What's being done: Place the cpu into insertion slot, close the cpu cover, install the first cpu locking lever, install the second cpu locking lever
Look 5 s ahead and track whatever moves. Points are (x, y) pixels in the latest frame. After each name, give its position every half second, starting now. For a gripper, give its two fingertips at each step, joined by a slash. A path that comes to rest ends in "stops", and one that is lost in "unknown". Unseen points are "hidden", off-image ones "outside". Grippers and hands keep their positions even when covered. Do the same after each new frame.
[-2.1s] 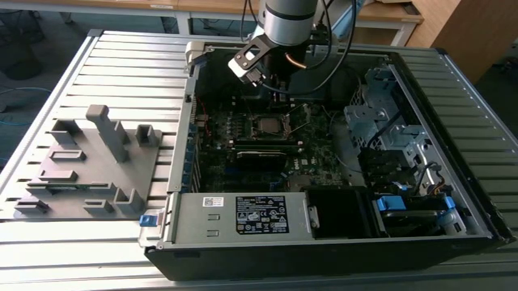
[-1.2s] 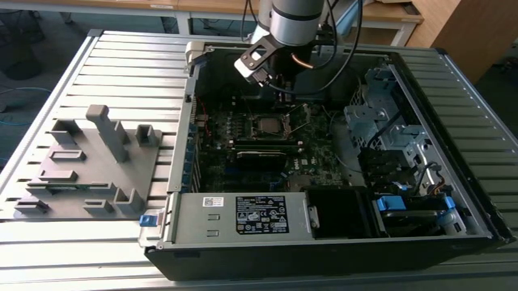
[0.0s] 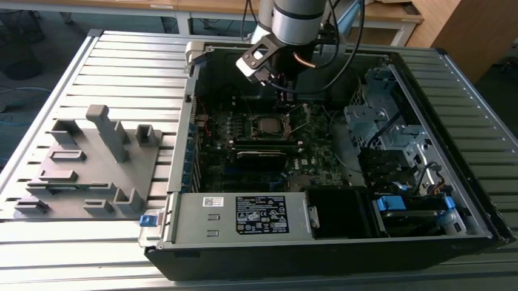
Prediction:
gripper: (281, 111)/(281, 111) (281, 110)/(281, 110) (281, 109)/(281, 109) (281, 109)/(281, 109) (282, 108)/(282, 108) (286, 108)/(286, 107) (293, 108)/(293, 107) (297, 108)/(297, 107) (297, 107)/(297, 107) (302, 107)/(302, 107) (308, 107)/(308, 107)

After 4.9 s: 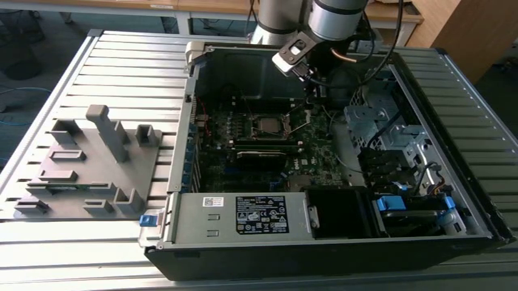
metal CPU socket cover: (298, 118) (298, 118) (298, 118) (298, 118) (298, 118) (298, 118) (297, 118) (295, 117) (293, 116) (291, 115) (285, 117)
gripper: (307, 107)/(307, 107) (313, 107)/(312, 107) (317, 107)/(317, 107) (318, 109)/(318, 109) (317, 111)/(317, 111) (317, 112)/(317, 112) (315, 112)/(315, 112) (312, 113)/(312, 112) (306, 113)/(306, 113) (301, 113)/(301, 113) (295, 113)/(295, 113)

